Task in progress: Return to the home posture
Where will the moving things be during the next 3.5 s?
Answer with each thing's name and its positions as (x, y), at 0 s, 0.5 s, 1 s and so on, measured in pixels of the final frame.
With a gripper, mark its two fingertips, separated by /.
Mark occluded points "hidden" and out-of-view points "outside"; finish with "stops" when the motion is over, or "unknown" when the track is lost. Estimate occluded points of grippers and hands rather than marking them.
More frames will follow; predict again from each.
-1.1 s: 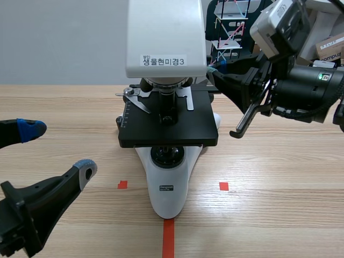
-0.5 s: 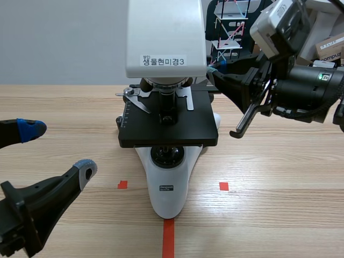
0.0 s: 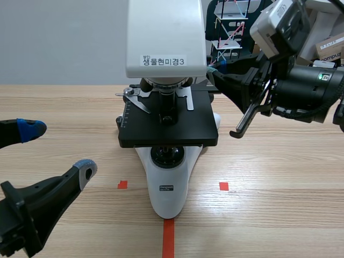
robot's right gripper: (215, 68)/(215, 68) (236, 82)/(241, 77) (263, 140)/(304, 102) (256, 166)/(301, 119) (256, 166)/(301, 119) (257, 163)/(302, 116) stops

